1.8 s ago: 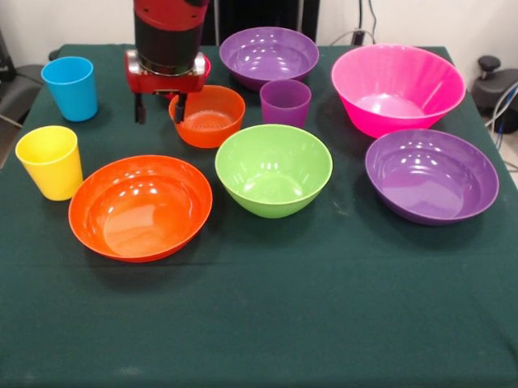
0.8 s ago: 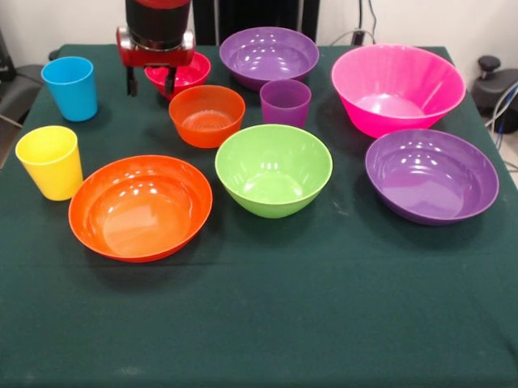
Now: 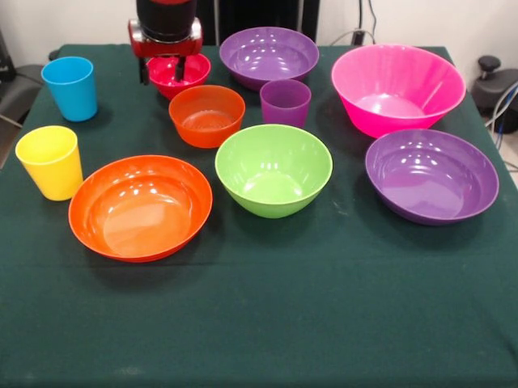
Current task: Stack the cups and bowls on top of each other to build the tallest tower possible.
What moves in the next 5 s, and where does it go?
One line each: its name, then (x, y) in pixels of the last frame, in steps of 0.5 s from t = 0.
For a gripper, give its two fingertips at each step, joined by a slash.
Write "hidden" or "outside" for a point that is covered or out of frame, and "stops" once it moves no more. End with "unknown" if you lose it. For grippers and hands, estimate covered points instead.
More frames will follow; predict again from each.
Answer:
robot gripper: (145, 83)/(179, 80) (159, 87)/(192, 81) (153, 85)/(187, 80) (147, 79)/(181, 77) (141, 66)/(175, 64) (142, 65)/(177, 62) (153, 67)/(189, 64) (166, 73)/(201, 68) (180, 87)/(215, 80) (183, 104)/(219, 97) (183, 116)/(220, 108)

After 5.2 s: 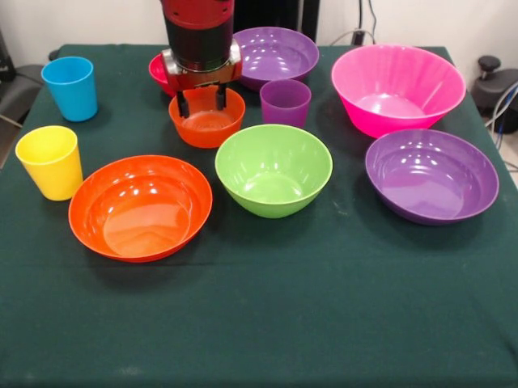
robot gripper: (185, 116)/(221, 109) (179, 114)/(216, 108) (163, 103)/(203, 98) (161, 109)/(201, 103) (162, 120)/(202, 113) (160, 119)/(200, 113) (153, 125)/(192, 120) (158, 132)/(196, 126) (170, 137)/(207, 130) (180, 139)/(211, 130) (188, 141)/(208, 129)

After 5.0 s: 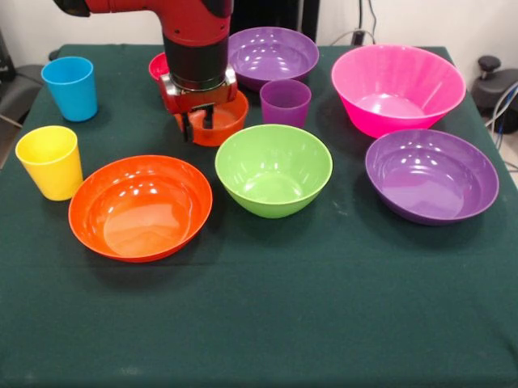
small orange bowl: (211, 114) (222, 117) (225, 119) (212, 110) (209, 99) (212, 85) (215, 70) (214, 56) (220, 43) (235, 36) (253, 37)
robot gripper: (189, 141)/(208, 129) (192, 138)/(207, 129) (188, 133)/(202, 127) (170, 115)/(184, 111) (165, 101)/(179, 98) (167, 87)/(181, 85) (170, 72)/(182, 71) (170, 59)/(182, 58) (176, 48)/(187, 47) (190, 43)/(201, 40) (208, 48)/(220, 44)

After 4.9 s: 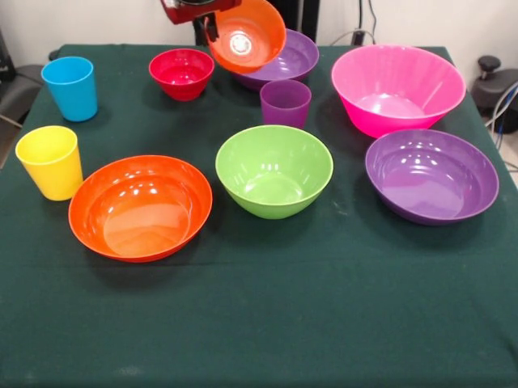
small orange bowl: (246, 34) (268, 44) (284, 38) (289, 31) (294, 33) (299, 33) (308, 32) (314, 33) (315, 45) (312, 65) (309, 80)
robot gripper: (202, 44)/(213, 40) (224, 57)/(236, 52) (242, 53)/(253, 47) (248, 47)/(260, 41) (254, 49)/(266, 44) (260, 49)/(272, 43) (267, 49)/(279, 42) (272, 51)/(285, 43) (273, 62)/(287, 54) (270, 81)/(284, 72) (266, 95)/(280, 87)

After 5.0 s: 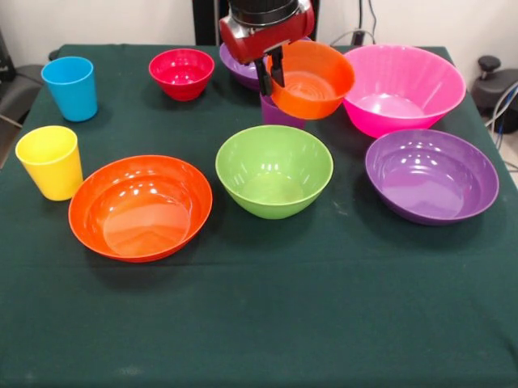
small orange bowl: (309, 79) (308, 84) (306, 91) (308, 101) (306, 99) (297, 87) (290, 82) (284, 81) (276, 75) (273, 57) (278, 44)
robot gripper: (266, 95)/(280, 86) (264, 100)/(277, 91) (262, 108)/(276, 99) (265, 119)/(278, 111) (264, 118)/(276, 111) (256, 106)/(267, 100) (247, 100)/(259, 94) (240, 99)/(252, 93) (232, 91)/(244, 86) (227, 74)/(240, 69) (234, 62)/(246, 56)

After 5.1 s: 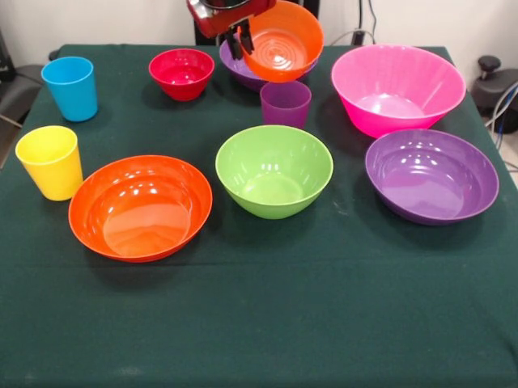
small orange bowl: (280, 40) (294, 39) (301, 36) (299, 30) (301, 27) (310, 38) (326, 53) (327, 60) (320, 71) (312, 81) (305, 81)
robot gripper: (237, 59)/(249, 53) (253, 58)/(265, 52) (261, 54)/(273, 48) (256, 47)/(270, 39) (257, 43)/(271, 35) (266, 56)/(280, 47) (282, 73)/(297, 63) (283, 79)/(298, 70) (272, 89)/(288, 79) (263, 97)/(279, 87) (257, 98)/(273, 87)

